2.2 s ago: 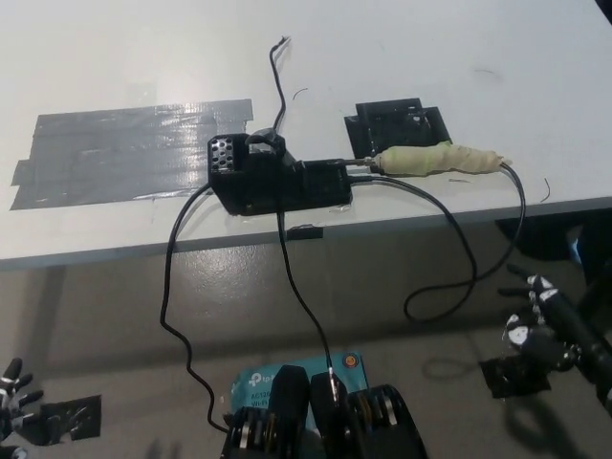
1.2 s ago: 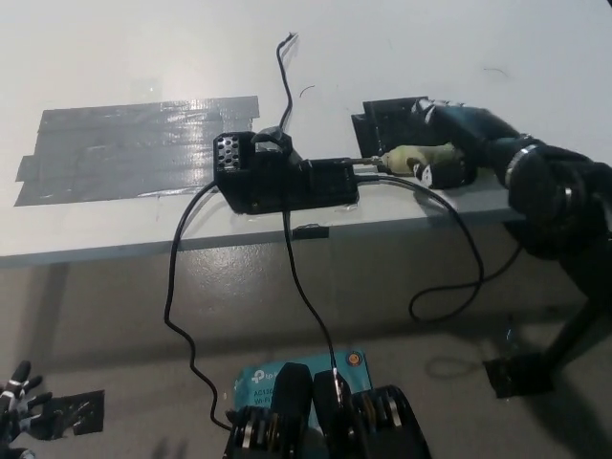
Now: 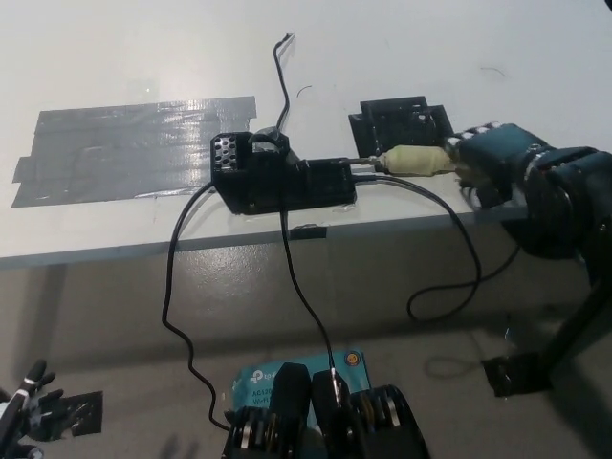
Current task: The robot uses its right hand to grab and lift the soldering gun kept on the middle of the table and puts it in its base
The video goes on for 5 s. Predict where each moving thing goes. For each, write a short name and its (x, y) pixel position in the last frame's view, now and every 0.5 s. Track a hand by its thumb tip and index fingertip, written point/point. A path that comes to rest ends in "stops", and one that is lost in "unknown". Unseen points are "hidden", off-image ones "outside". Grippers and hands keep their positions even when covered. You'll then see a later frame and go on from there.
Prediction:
soldering iron with yellowish taped handle: (432, 160) (437, 159) (434, 165) (433, 170) (435, 164) (438, 165) (447, 167) (447, 137) (422, 101) (398, 128) (381, 125)
left robot hand: (39, 453)/(42, 362) (40, 453)/(44, 362) (41, 456)/(50, 368) (42, 457)/(55, 373) outside (58, 457)/(83, 381) (59, 457)/(89, 384) (59, 457)/(89, 385) (60, 457)/(90, 386) (63, 457)/(94, 386) (64, 457)/(96, 390)
right robot hand: (465, 187)/(447, 145) (472, 185)/(456, 146) (458, 188)/(449, 152) (447, 190)/(443, 156) (450, 184)/(445, 149) (453, 185)/(448, 153) (462, 184)/(460, 154) (458, 155)/(456, 123) (438, 122)/(426, 84) (427, 152)/(403, 109) (414, 149)/(383, 106)

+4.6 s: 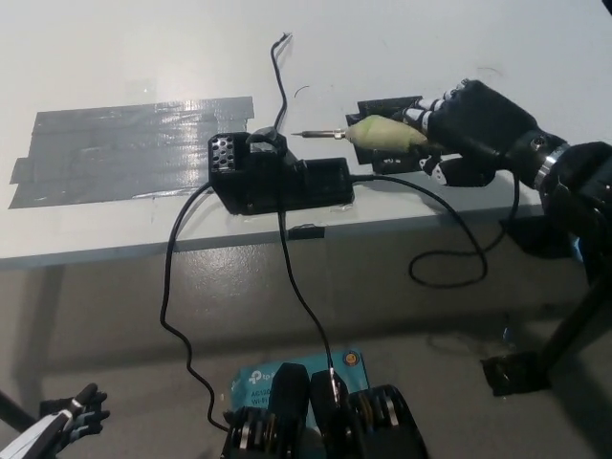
soldering iron with yellowish taped handle: (394, 137) (378, 122) (371, 116) (373, 124) (362, 133) (346, 129) (328, 121) (308, 126) (300, 127) (291, 125) (306, 108)
left robot hand: (63, 457)/(95, 386) (64, 457)/(96, 391) (65, 457)/(97, 394) (66, 457)/(98, 394) (68, 457)/(100, 393) (79, 457)/(109, 387) (99, 456)/(128, 379) (115, 454)/(147, 375) (121, 454)/(155, 374) (111, 456)/(163, 368) (117, 457)/(163, 370)
right robot hand: (426, 161)/(399, 117) (411, 146)/(379, 103) (404, 140)/(369, 97) (405, 147)/(369, 104) (394, 156)/(359, 114) (378, 149)/(344, 110) (361, 134)/(325, 102) (335, 133)/(305, 109) (327, 135)/(296, 111) (317, 134)/(284, 108) (318, 133)/(264, 99)

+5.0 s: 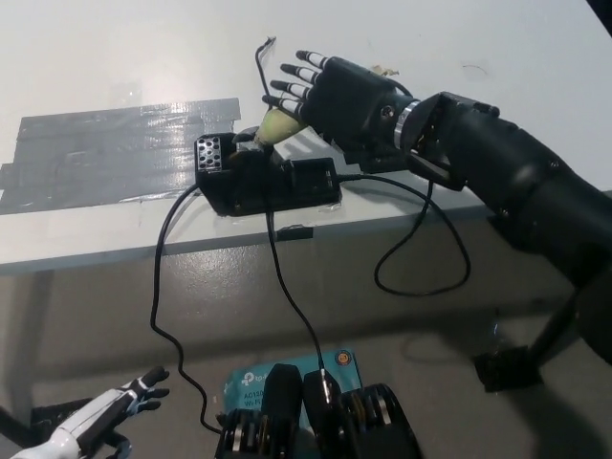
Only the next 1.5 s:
soldering iron with yellowish taped handle: (306, 108) (309, 111) (328, 110) (333, 110)
left robot hand: (117, 457)/(163, 370) (117, 457)/(162, 371) (121, 457)/(160, 376) (116, 457)/(157, 384)
right robot hand: (318, 133)/(264, 99) (310, 150)/(254, 112) (272, 203)/(214, 167) (333, 245)/(273, 201)

